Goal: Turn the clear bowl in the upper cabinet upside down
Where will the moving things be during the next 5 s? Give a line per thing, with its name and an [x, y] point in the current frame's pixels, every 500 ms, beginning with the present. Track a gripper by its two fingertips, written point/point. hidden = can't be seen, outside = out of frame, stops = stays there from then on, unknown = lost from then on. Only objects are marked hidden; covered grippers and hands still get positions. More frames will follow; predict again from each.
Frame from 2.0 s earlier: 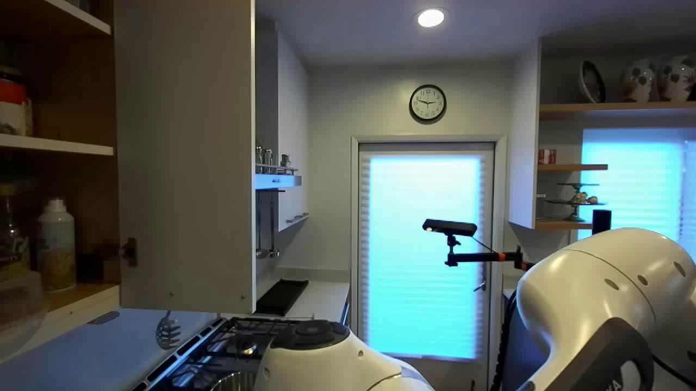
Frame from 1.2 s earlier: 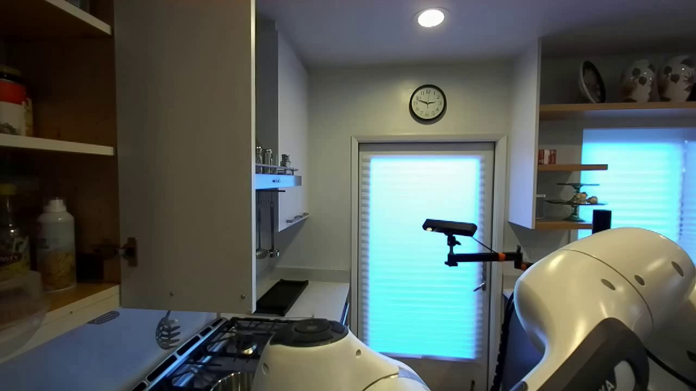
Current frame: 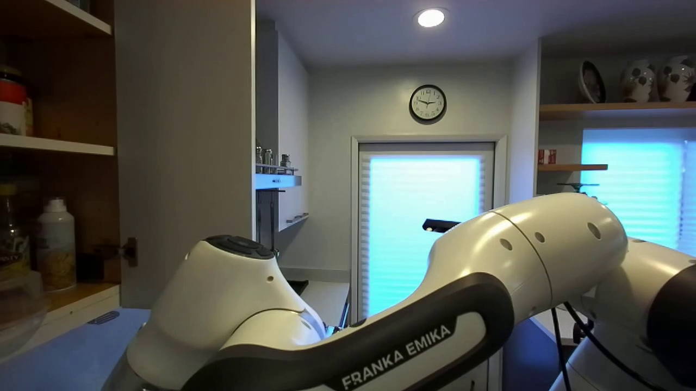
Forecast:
gripper: outside outside outside [48, 382]/outside [44, 377]/outside [36, 321]/[4, 265] [24, 330]/outside [25, 328]/outside [24, 343]/outside [16, 323]/outside [28, 330]/[1, 282]

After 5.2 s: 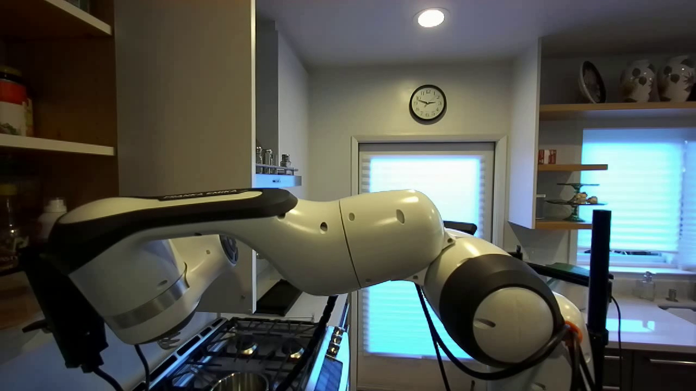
clear bowl: [11, 313] [11, 313] [11, 313] [11, 313] [10, 310] [9, 307] [9, 300] [8, 278] [5, 265] [4, 255] [3, 241]
gripper: [27, 325]/[3, 276] [22, 327]/[1, 275] [30, 329]/[8, 280] [21, 332]/[2, 281] [14, 333]/outside [12, 329]/outside [17, 317]/outside [20, 289]/outside [17, 269]/outside [13, 257]/outside [12, 252]/outside

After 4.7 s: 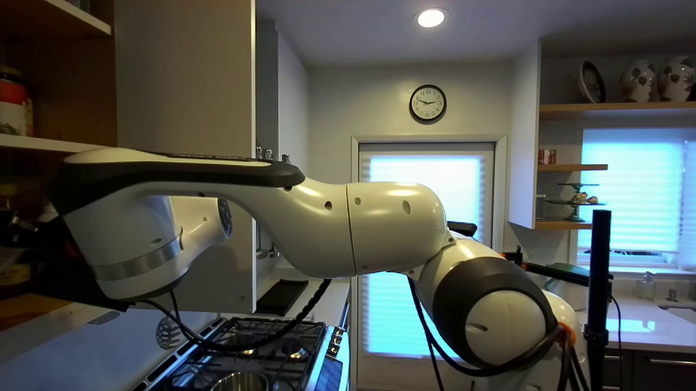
clear bowl: [3, 252] [2, 234] hidden hidden hidden hidden hidden [2, 259] [2, 265] hidden hidden
gripper: [13, 257]/outside [9, 242]/outside outside outside outside outside outside outside outside outside outside

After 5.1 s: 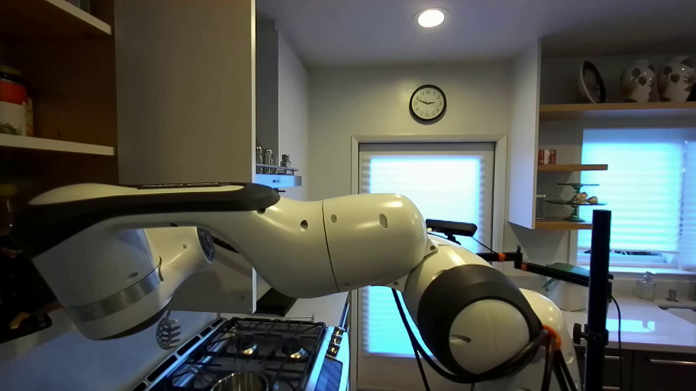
gripper: outside outside outside/[6, 345] outside/[5, 332] outside/[7, 317] outside/[9, 326] outside/[7, 330] outside/[11, 338] [12, 266]/[23, 319] [22, 267]/[37, 317] [44, 245]/[63, 294]

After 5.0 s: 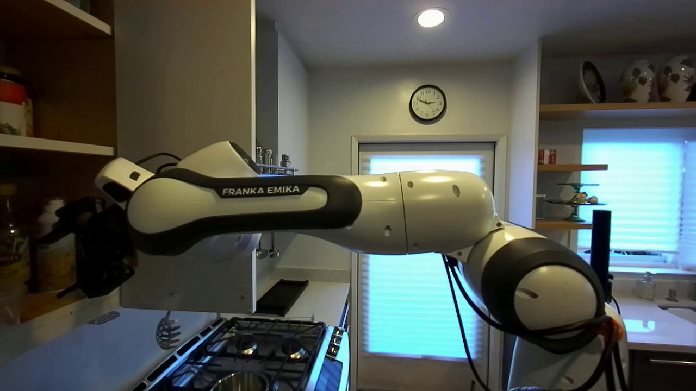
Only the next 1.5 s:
gripper: [44, 245]/[63, 294] [58, 245]/[68, 295] [84, 243]/[75, 289] [100, 251]/[73, 290]

